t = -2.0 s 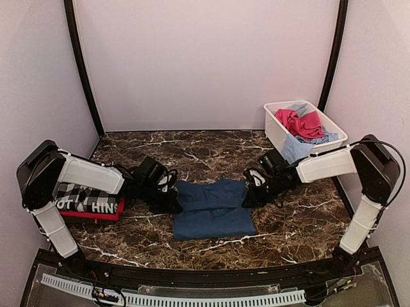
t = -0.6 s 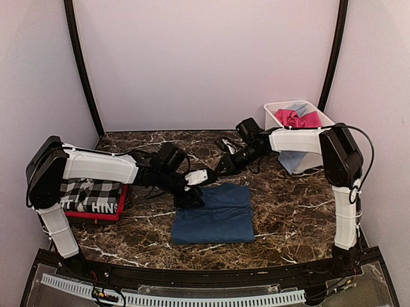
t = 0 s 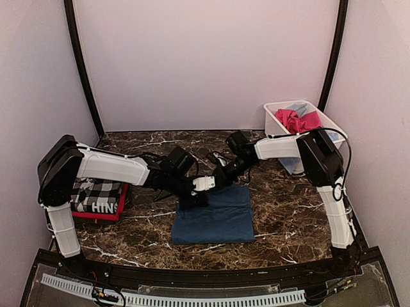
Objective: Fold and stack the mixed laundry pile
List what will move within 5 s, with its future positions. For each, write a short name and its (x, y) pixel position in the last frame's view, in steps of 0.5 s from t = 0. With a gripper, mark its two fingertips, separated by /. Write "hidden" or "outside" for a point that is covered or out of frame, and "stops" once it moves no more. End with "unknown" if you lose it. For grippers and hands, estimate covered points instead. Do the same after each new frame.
dark blue T-shirt: (213, 214) (214, 213) (214, 211) (213, 209) (213, 205) stops
robot's left gripper: (207, 202)/(207, 206) (209, 191)/(209, 192) (208, 182)/(208, 183) (208, 182)/(208, 183) (207, 175)/(208, 181) (189, 158)/(197, 167) (179, 176)/(187, 178) (181, 183)/(187, 184) (183, 186)/(188, 186) (180, 190)/(186, 190) (185, 183)/(190, 183)
robot's right gripper: (208, 188)/(210, 188) (208, 189)/(210, 189) (207, 188)/(210, 188) (216, 170)/(221, 170) (233, 153)/(240, 153) (240, 176)/(249, 175) (243, 185)/(251, 184) (241, 187)/(247, 186) (243, 187)/(245, 186) stops

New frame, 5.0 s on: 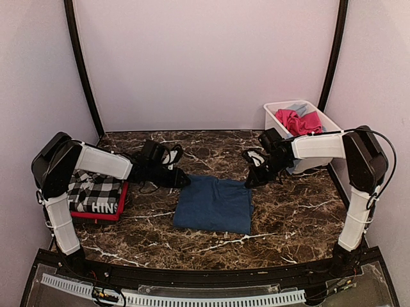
dark blue T-shirt: (213, 204) (213, 204) (213, 204) (213, 203) (213, 195) (214, 189) (214, 189) (214, 189) (207, 188) stops
robot's left gripper: (185, 182)/(190, 182) (184, 179)/(191, 179) (186, 183)/(192, 183) (188, 181)/(189, 181) (183, 169)/(184, 169) (181, 168)/(189, 168) (169, 146)/(189, 146) (198, 167)/(211, 163) (185, 165)/(200, 160) (200, 161)/(214, 173) (231, 200)/(234, 211)
robot's right gripper: (246, 186)/(246, 186) (246, 186)/(246, 186) (246, 186)/(246, 186) (248, 187)/(248, 187) (252, 177)/(252, 177) (248, 171)/(253, 171) (237, 144)/(254, 145) (220, 160)/(233, 166) (223, 157)/(236, 162) (235, 148)/(247, 152) (250, 169)/(263, 176)

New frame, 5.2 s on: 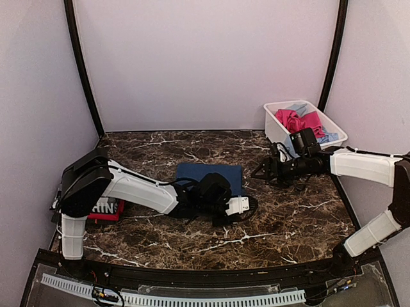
dark blue T-shirt: (207, 187) (207, 187) (207, 187) (208, 187) (209, 187) (210, 188) (211, 189) (218, 193) (244, 192) (287, 182) (265, 184)
robot's left gripper: (238, 207)/(239, 218) (239, 211)/(240, 218) (236, 206)/(237, 214) (239, 208)/(239, 209) (241, 205)/(241, 206) (241, 204)/(241, 204) (241, 204)/(241, 205) (234, 191)/(238, 206) (204, 169)/(221, 191) (177, 161)/(199, 179) (146, 156)/(171, 164)
robot's right gripper: (252, 175)/(265, 182) (253, 180)/(266, 188) (254, 183)/(266, 190) (254, 185)/(266, 196) (240, 187)/(251, 200) (232, 187)/(239, 200) (228, 188)/(232, 195) (234, 194)/(235, 195) (261, 192)/(262, 193) (299, 156)/(300, 156) (236, 185)/(238, 184)

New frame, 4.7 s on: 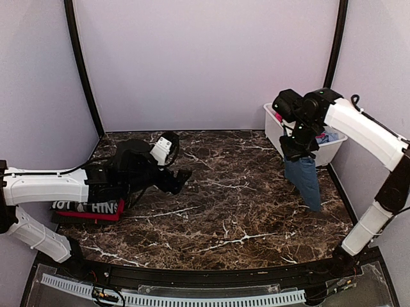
dark blue T-shirt: (303, 178) (245, 188) (215, 194) (215, 194) (215, 194) (213, 198) (213, 198) (213, 198) (213, 198) (212, 198) (208, 199)
robot's left gripper: (167, 158)/(190, 173) (137, 156)/(163, 162) (131, 162)/(154, 158) (167, 191)/(179, 190) (177, 203)/(184, 202) (160, 185)/(174, 179) (141, 181)/(154, 172) (137, 184)/(151, 174) (140, 193)/(154, 182) (156, 200)/(170, 187) (171, 202)/(182, 187)
robot's right gripper: (292, 159)/(293, 159) (215, 194)/(216, 194) (178, 177)/(198, 174) (228, 181)/(242, 180) (233, 201)/(245, 200) (210, 200)/(223, 193) (176, 220)/(183, 211) (175, 230)/(181, 221) (178, 221)/(178, 220) (176, 208)/(177, 207) (172, 208)/(172, 208)

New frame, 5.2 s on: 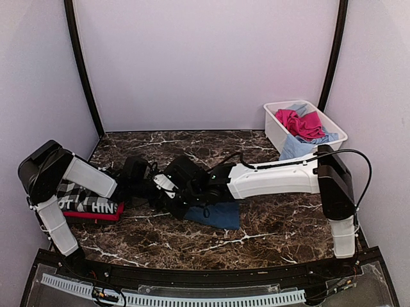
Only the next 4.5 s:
dark blue T-shirt: (205, 200) (197, 201) (153, 197) (134, 190) (116, 182) (99, 176) (95, 181) (93, 188) (90, 190) (90, 190)
robot's left gripper: (174, 202)/(184, 188) (171, 199)/(171, 198) (141, 182)/(143, 181) (115, 165)/(117, 165) (99, 152)/(100, 152) (87, 155)/(89, 155) (76, 156)/(77, 156) (64, 159)/(77, 166) (58, 141)/(83, 146) (102, 113)/(128, 115)
robot's right gripper: (166, 204)/(167, 204) (158, 206)/(161, 202) (161, 205)/(177, 186) (176, 210)/(193, 192) (176, 207)/(193, 188) (176, 206)/(194, 187) (178, 205)/(195, 186) (181, 202)/(199, 183) (202, 173)/(223, 159) (255, 130)/(275, 127)

